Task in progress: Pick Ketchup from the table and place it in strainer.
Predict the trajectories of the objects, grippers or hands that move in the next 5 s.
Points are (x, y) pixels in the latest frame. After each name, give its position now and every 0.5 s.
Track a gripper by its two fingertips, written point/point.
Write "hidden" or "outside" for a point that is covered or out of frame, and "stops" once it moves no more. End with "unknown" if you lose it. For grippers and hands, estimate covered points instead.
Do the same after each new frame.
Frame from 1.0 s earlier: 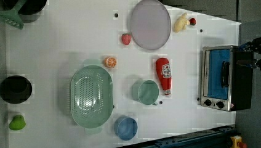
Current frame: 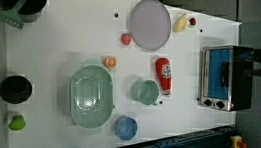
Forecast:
red ketchup bottle: (164, 75) (164, 75) (164, 75) (164, 76) (164, 76) (169, 78) (179, 81) (191, 76) (158, 83) (107, 98) (91, 95)
black robot gripper: (244, 72)/(238, 57) (193, 68)/(202, 67) (178, 69)/(189, 69) (171, 73)/(180, 73) (163, 77)/(172, 77) (165, 81)/(173, 80) (175, 83)/(184, 82) (183, 78)/(193, 79) (149, 85)/(159, 85) (98, 97)/(109, 98) (90, 94)/(101, 94)

